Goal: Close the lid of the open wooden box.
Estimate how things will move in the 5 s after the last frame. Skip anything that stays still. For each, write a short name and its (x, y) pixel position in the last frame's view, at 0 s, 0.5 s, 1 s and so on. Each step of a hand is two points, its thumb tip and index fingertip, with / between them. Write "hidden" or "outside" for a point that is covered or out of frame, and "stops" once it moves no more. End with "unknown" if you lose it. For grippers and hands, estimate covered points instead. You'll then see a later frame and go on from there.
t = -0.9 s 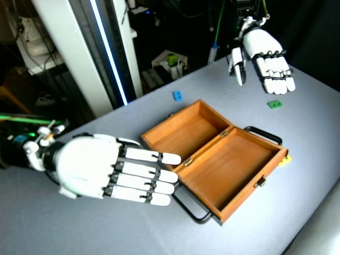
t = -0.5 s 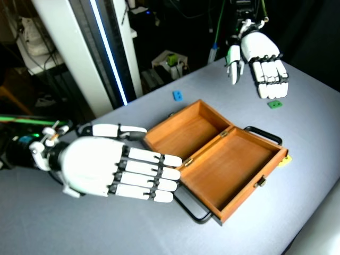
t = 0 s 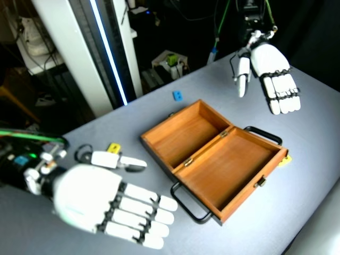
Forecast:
wooden box with hinged lid: (211, 157) (211, 157) (211, 157) (211, 157) (210, 156) (208, 152) (203, 144) (198, 135) (194, 126) (192, 115) (187, 110)
left robot hand: (146, 166)/(176, 206) (155, 185)/(183, 231) (162, 186)/(191, 225) (167, 186)/(195, 224) (168, 185)/(195, 221) (169, 179)/(198, 214) (165, 172)/(197, 204) (158, 161)/(192, 191) (150, 149)/(185, 174) (146, 130)/(183, 147) (142, 123)/(178, 138)
right robot hand: (241, 96)/(276, 113) (250, 110)/(281, 130) (248, 117)/(277, 138) (241, 123)/(275, 145) (238, 122)/(269, 141) (238, 116)/(269, 132) (238, 107)/(271, 124) (236, 100)/(270, 119) (231, 95)/(264, 114) (229, 88)/(259, 111) (227, 84)/(254, 109)

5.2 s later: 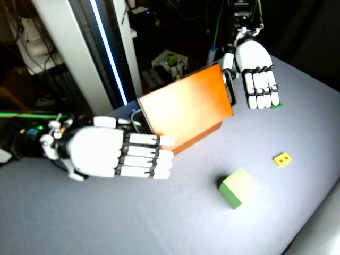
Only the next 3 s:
wooden box with hinged lid: (184, 110) (183, 111) (183, 112) (182, 112) (181, 114) (180, 118) (179, 122)
left robot hand: (140, 125)/(174, 141) (137, 130)/(171, 148) (137, 131)/(169, 149) (135, 129)/(169, 147) (129, 128)/(166, 144) (123, 132)/(161, 147) (123, 132)/(160, 147)
right robot hand: (225, 83)/(253, 108) (222, 84)/(248, 109) (218, 84)/(242, 110) (216, 84)/(238, 109) (216, 87)/(238, 108) stops

